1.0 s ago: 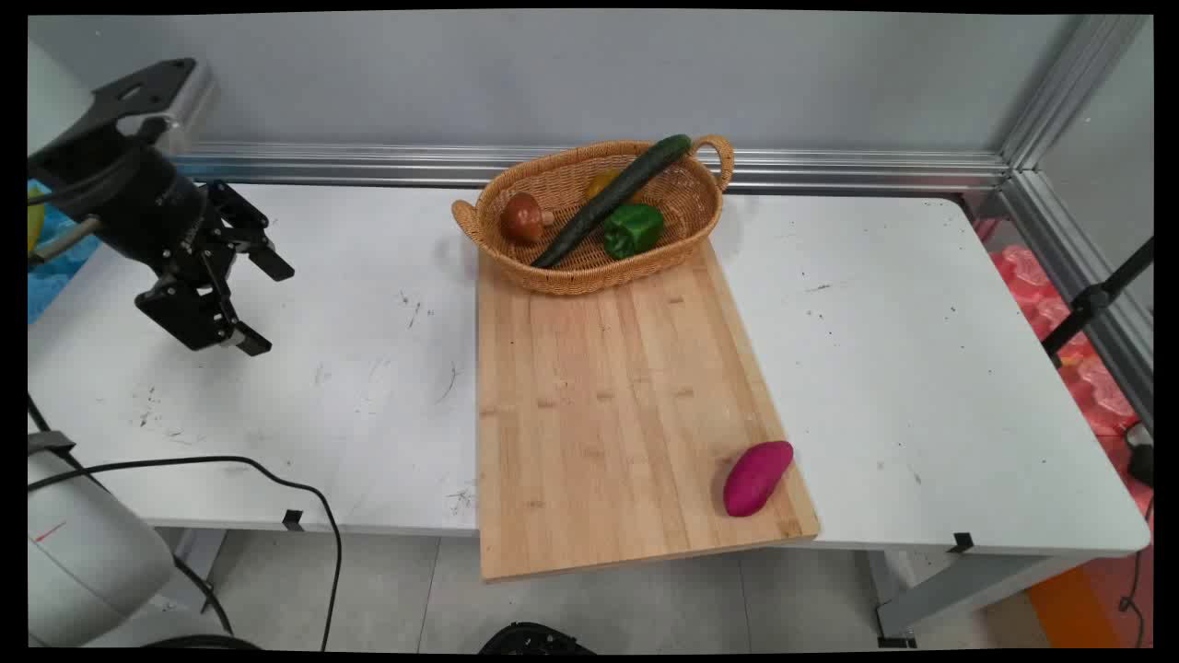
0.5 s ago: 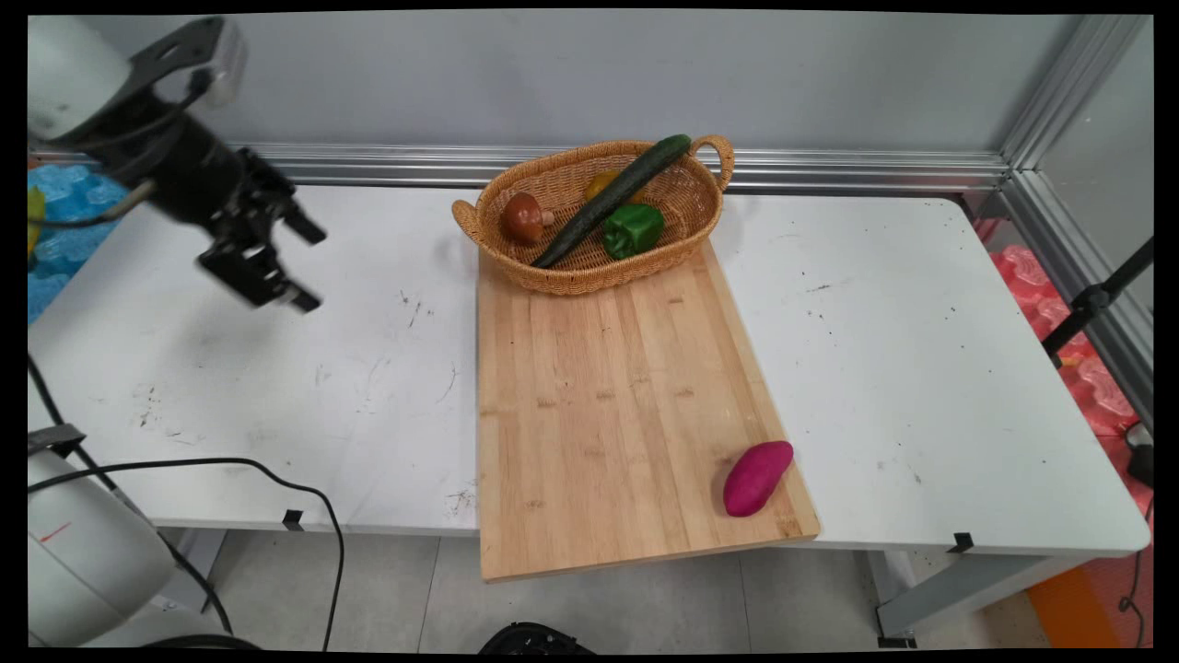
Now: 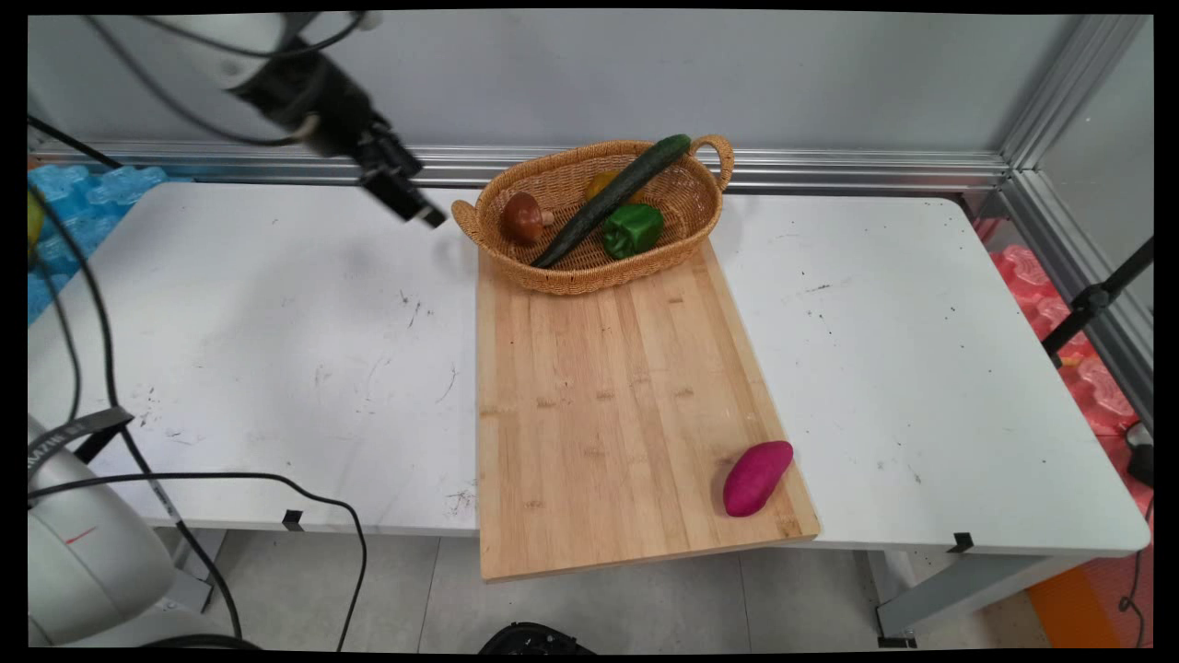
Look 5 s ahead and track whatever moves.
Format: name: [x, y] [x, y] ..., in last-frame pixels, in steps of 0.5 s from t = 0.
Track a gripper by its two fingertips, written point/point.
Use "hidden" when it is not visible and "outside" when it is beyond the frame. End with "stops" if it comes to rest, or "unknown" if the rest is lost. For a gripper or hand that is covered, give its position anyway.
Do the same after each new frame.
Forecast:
green cucumber: [613, 197] [613, 197] [613, 197] [613, 197] [613, 197] [614, 197] [618, 194] [624, 174] [623, 182] [618, 204] [604, 245]
black robot gripper: [440, 223]/[418, 169] [527, 190]/[501, 149] [590, 174]/[563, 143] [638, 172]/[609, 146] [655, 187]/[620, 159] [655, 193]/[625, 168] [648, 185]/[633, 170] [657, 161]/[643, 148] [658, 169]/[647, 154] [657, 193]/[647, 176] [646, 240]/[638, 218]

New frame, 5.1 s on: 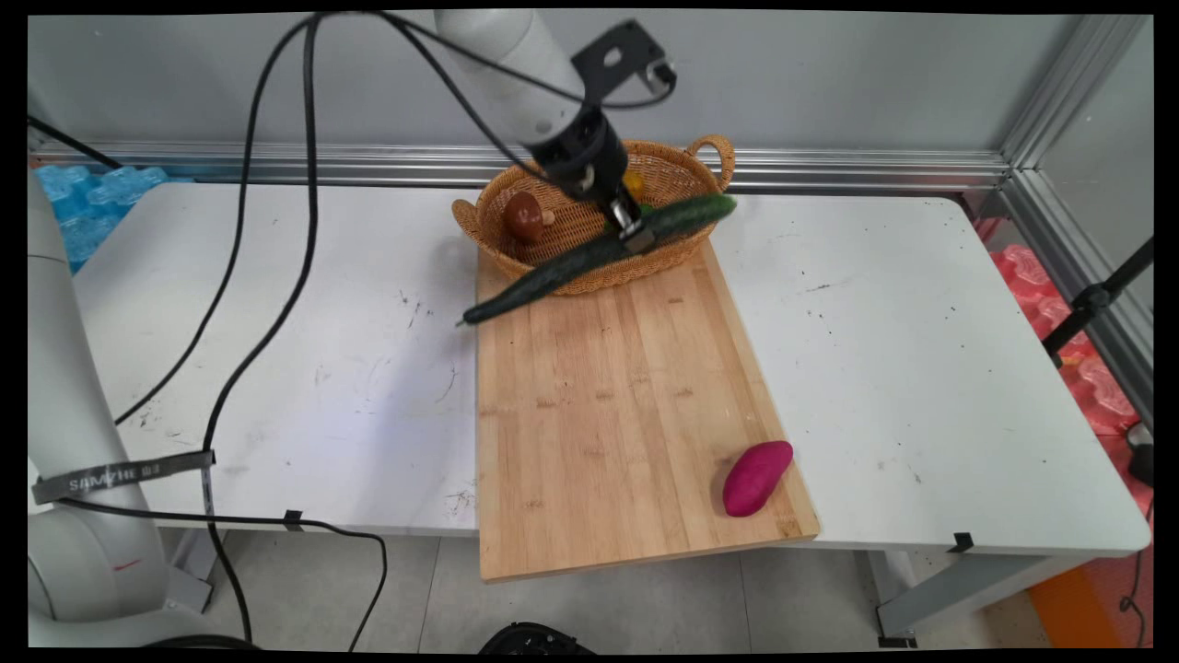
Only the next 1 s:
green cucumber: [601, 252] [595, 306] [597, 341]
black robot gripper: [643, 249]/[636, 227] [638, 306]/[630, 282] [641, 343]/[634, 320]

